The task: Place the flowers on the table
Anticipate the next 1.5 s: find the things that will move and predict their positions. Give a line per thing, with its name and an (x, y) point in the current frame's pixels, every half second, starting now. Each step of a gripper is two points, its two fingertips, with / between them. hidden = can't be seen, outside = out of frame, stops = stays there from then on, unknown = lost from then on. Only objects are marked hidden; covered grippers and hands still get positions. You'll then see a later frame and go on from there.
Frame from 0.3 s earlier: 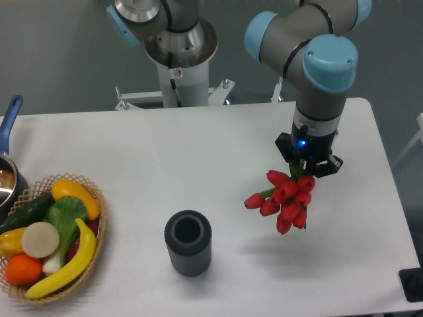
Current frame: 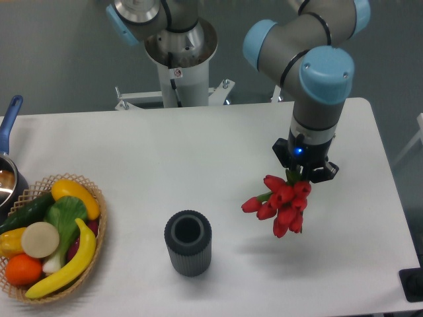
red tulip bouquet: (283, 201) (273, 213) (259, 232) (256, 234)
robot gripper: (295, 177)/(304, 180) (284, 188)/(292, 191) (270, 203)/(281, 207) (265, 197)/(302, 217)

